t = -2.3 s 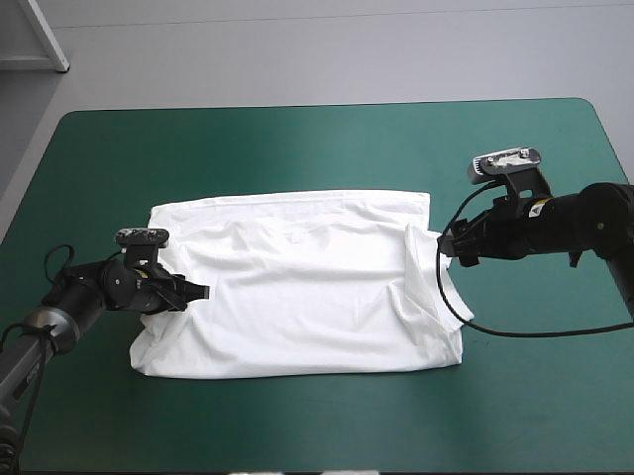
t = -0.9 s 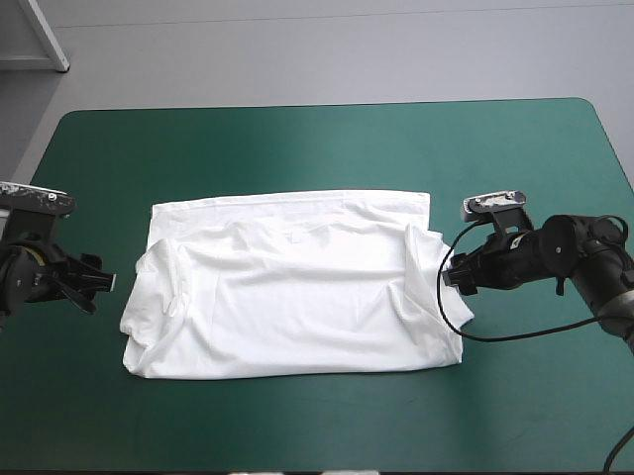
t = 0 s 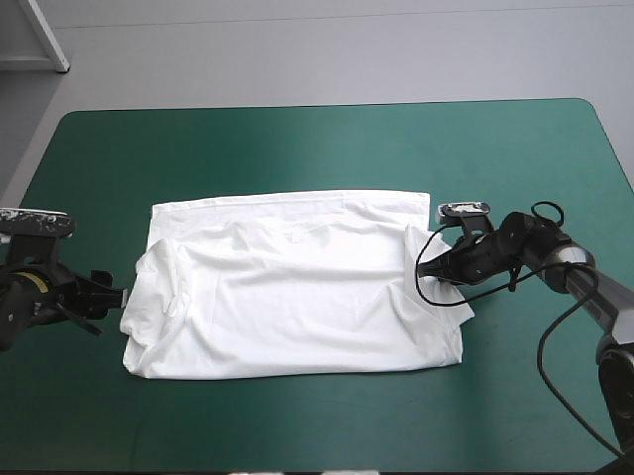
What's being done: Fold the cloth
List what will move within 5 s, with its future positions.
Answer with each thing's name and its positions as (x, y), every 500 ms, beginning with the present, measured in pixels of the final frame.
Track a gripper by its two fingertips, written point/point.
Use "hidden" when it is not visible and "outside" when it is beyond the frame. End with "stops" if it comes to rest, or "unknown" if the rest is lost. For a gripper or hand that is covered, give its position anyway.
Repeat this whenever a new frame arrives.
left gripper: (99, 314)/(107, 285) (100, 313)/(108, 284) (101, 312)/(109, 282) (102, 311)/(110, 281) (102, 310)/(110, 280) (104, 312)/(112, 282) (120, 335)/(129, 306) (150, 369)/(159, 341) (171, 365)/(179, 343) (180, 363)/(184, 351) (186, 361)/(188, 357)
right gripper: (440, 283)/(435, 267) (432, 282)/(428, 270) (424, 282)/(421, 273) (416, 281)/(414, 276) (414, 272)/(408, 256) (420, 275)/(409, 249) (457, 327)/(443, 297) (472, 365)/(457, 333) (470, 363)/(455, 331) (456, 354)/(441, 325) (440, 350)/(428, 326)

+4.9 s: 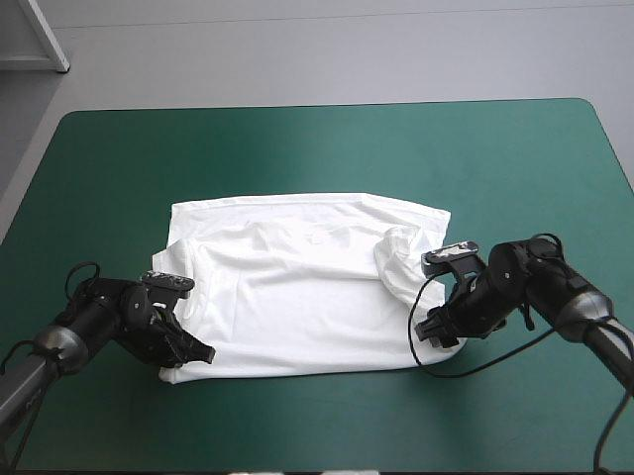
white cloth: (302, 286) (300, 282) (297, 275) (295, 267) (292, 249) (291, 234) stops
left gripper: (186, 361)/(188, 357) (183, 354)/(185, 350) (178, 340)/(180, 336) (173, 326)/(175, 322) (168, 274)/(171, 270) (171, 222)/(174, 218) (177, 214)/(183, 205) (175, 203)/(187, 182) (197, 190)/(212, 171) (281, 238)/(296, 220) (286, 242)/(293, 234)
right gripper: (445, 347)/(431, 322) (435, 341)/(427, 321) (434, 319)/(428, 305) (433, 296)/(429, 289) (423, 247)/(420, 242) (409, 205)/(406, 200) (399, 200)/(395, 192) (396, 189)/(389, 170) (437, 188)/(429, 163) (453, 238)/(451, 213) (427, 240)/(425, 218)

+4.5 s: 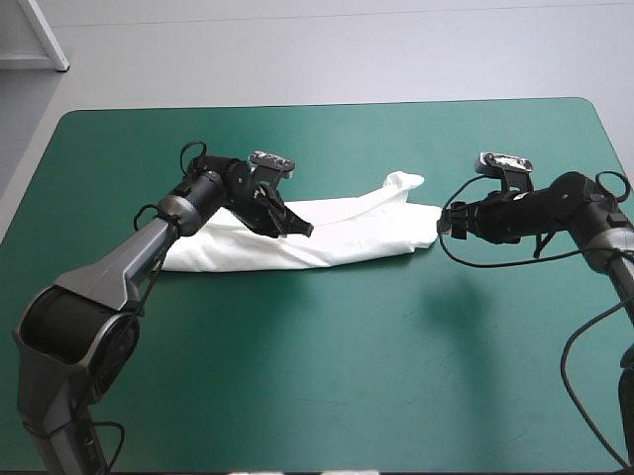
white cloth: (291, 233) (291, 233) (291, 233) (287, 231) (280, 220) (273, 212) (265, 211) (244, 216) (215, 232) (199, 241) (197, 241)
left gripper: (280, 237)/(296, 220) (286, 242)/(293, 234) (288, 243)/(292, 239) (288, 243)/(292, 239) (289, 243)/(293, 239) (283, 233)/(287, 229) (252, 222)/(256, 218) (148, 258)/(152, 251) (98, 327)/(99, 297) (74, 366)/(76, 325) (80, 373)/(83, 332)
right gripper: (454, 237)/(452, 213) (428, 240)/(426, 218) (410, 238)/(408, 226) (403, 227)/(402, 221) (382, 196)/(381, 190) (362, 179)/(361, 173) (347, 180)/(346, 174) (300, 196)/(299, 190) (224, 227)/(223, 221) (196, 235)/(193, 225) (237, 208)/(229, 190)

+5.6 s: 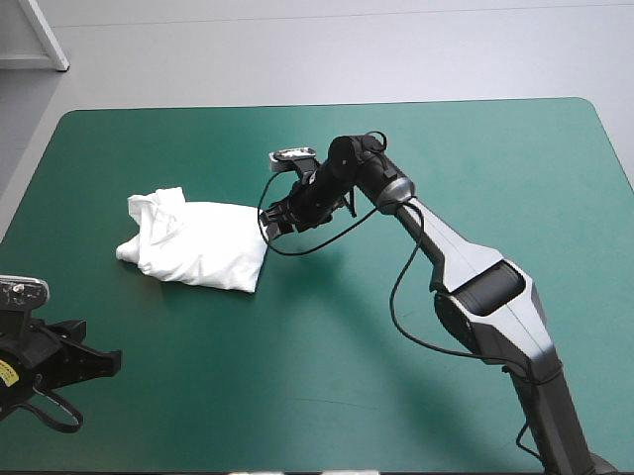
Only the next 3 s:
white cloth: (197, 241) (197, 241) (202, 235) (340, 178) (466, 153) (488, 151) (490, 152)
left gripper: (81, 374)/(84, 333) (81, 374)/(83, 333) (78, 375)/(80, 333) (78, 376)/(80, 333) (78, 376)/(80, 333) (74, 350)/(78, 300) (69, 319)/(74, 261)
right gripper: (276, 237)/(266, 218) (250, 256)/(244, 242) (260, 241)/(257, 236) (387, 181)/(385, 176) (515, 164)/(514, 158) (535, 165)/(531, 150) (535, 167)/(528, 143)

